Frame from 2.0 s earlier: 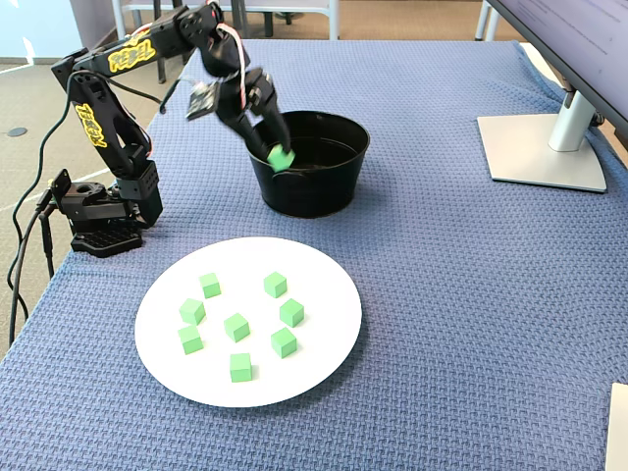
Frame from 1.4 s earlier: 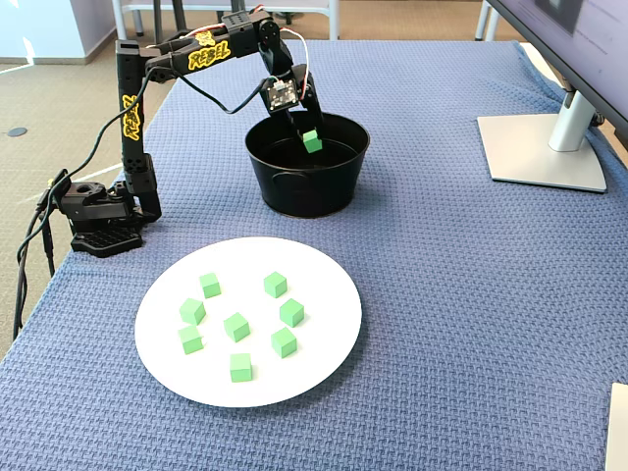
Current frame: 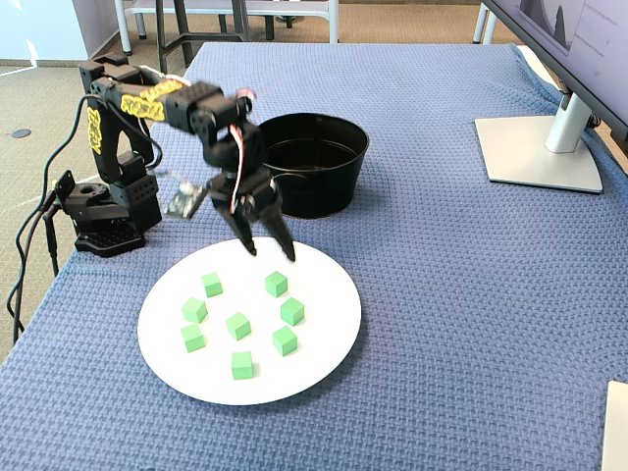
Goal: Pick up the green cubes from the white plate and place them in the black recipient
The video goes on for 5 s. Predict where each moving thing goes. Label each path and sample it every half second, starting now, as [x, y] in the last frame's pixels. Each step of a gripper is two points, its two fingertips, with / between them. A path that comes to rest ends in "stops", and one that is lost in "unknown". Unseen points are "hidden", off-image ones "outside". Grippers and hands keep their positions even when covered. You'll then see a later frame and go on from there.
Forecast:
green cube: [276, 285] [276, 285] [276, 285] [276, 285] [276, 285] [273, 270] [284, 211] [305, 126] hidden hidden hidden
gripper: [258, 258]/[285, 263] [248, 276]/[269, 288] [257, 287]/[276, 300] [267, 280]/[284, 290] [269, 281]/[277, 285] [269, 281]/[271, 282] [267, 177]/[270, 176] [303, 127]/[306, 126] [313, 140]/[325, 136] [309, 129]/[334, 122] [265, 217]/[280, 223]

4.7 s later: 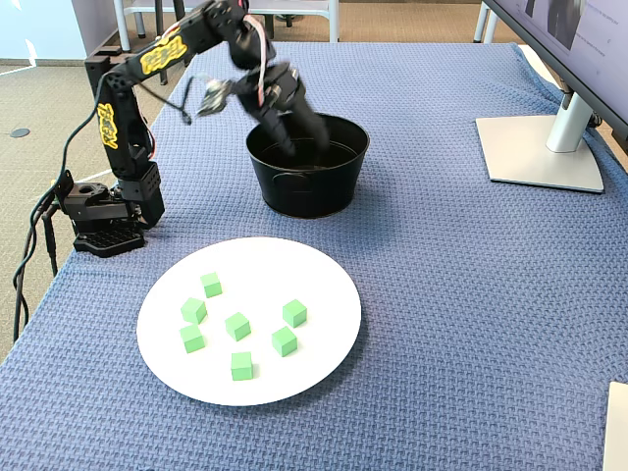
green cube: [294, 314] [294, 314] [294, 314] [294, 314] [294, 314] [291, 311] [282, 286] [280, 200] [299, 153] [323, 149] [328, 157]
gripper: [298, 154]/[321, 151] [252, 245]/[266, 253] [253, 303]/[267, 316] [273, 302]/[288, 314] [286, 304]/[299, 314] [284, 307]/[293, 314] [284, 305]/[286, 307] [274, 194]/[276, 194] [308, 142]/[310, 142] [318, 138]/[329, 134] [318, 133]/[334, 128]

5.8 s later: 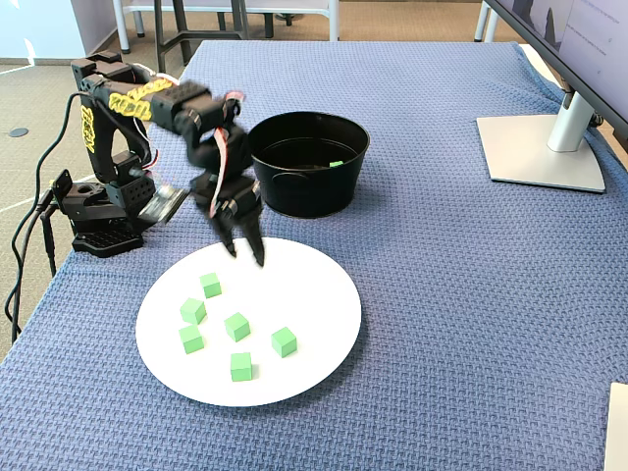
green cube: [237, 327] [237, 327] [237, 327] [241, 311] [263, 229] [285, 147] [299, 146] [311, 166] [316, 174] stops
gripper: [239, 260]/[253, 265] [213, 308]/[220, 319] [225, 324]/[232, 336] [233, 322]/[238, 327] [229, 296]/[231, 297] [281, 149]/[284, 147] [304, 135]/[307, 133] [305, 132]/[324, 123] [285, 145]/[301, 140] [247, 231]/[267, 227] [227, 255]/[248, 249]

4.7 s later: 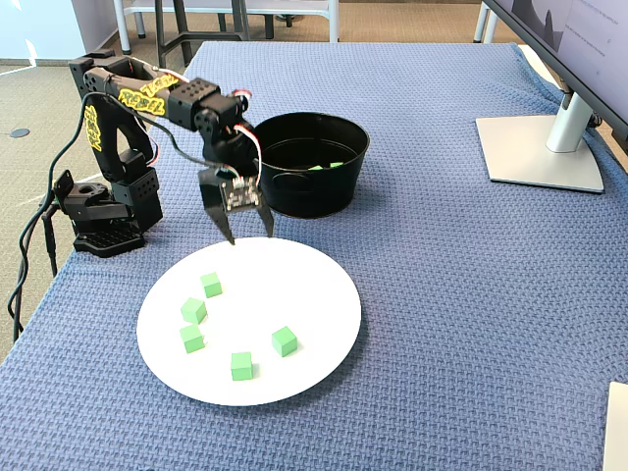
green cube: [210, 285] [210, 285] [210, 285] [210, 285] [209, 285] [202, 288] [219, 249] [249, 194] [297, 131] [309, 135] hidden
gripper: [238, 247]/[259, 242] [212, 255]/[236, 249] [189, 271]/[221, 264] [195, 286]/[225, 279] [195, 296]/[223, 289] [195, 297]/[203, 295] [202, 289]/[206, 288] [244, 197]/[247, 196] [300, 137]/[303, 135] [310, 141]/[327, 132] [310, 150]/[346, 130]

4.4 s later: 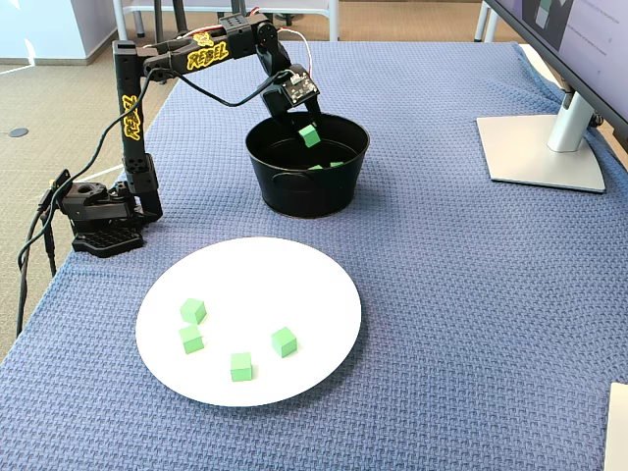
green cube: [192, 311] [192, 311] [192, 311] [192, 311] [192, 311] [192, 311] [192, 311] [191, 312] [194, 312] [219, 274] [248, 219]
gripper: [309, 141]/[313, 138] [312, 141]/[346, 119] [266, 224]/[311, 214] [217, 269]/[261, 263] [187, 278]/[227, 278] [188, 294]/[223, 298] [182, 308]/[214, 315] [186, 313]/[200, 316] [189, 320]/[192, 321] [214, 290]/[217, 291] [268, 176]/[271, 174]

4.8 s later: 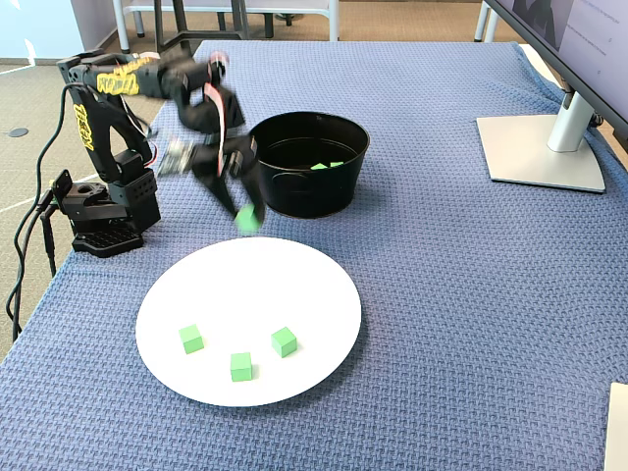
green cube: [190, 339] [190, 339] [190, 339] [190, 339] [190, 339] [190, 339] [190, 339] [190, 339] [190, 339] [190, 339] [199, 307]
gripper: [246, 224]/[249, 224] [301, 128]/[303, 126] [309, 144]/[317, 139] [306, 132]/[345, 107] [220, 257]/[248, 263] [178, 327]/[185, 357] [192, 314]/[201, 336] [194, 305]/[205, 326] [184, 326]/[193, 347] [186, 329]/[189, 337] [189, 317]/[191, 320]

